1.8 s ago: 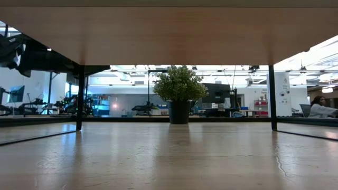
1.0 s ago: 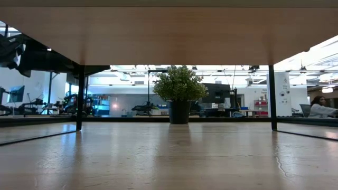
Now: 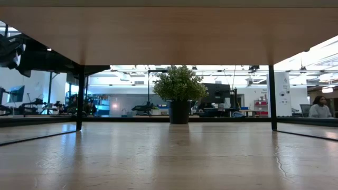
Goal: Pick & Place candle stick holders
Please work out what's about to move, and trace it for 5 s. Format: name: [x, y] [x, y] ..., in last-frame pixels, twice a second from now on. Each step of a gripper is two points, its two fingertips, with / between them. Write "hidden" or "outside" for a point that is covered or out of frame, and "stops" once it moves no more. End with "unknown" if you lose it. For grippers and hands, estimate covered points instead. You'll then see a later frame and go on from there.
left gripper: [110, 68]/[108, 63] [110, 68]/[108, 63] [110, 68]/[108, 63] [110, 68]/[108, 63] [107, 67]/[105, 63] [90, 66]/[91, 62] [75, 65]/[78, 60] [71, 62]/[74, 57] stops

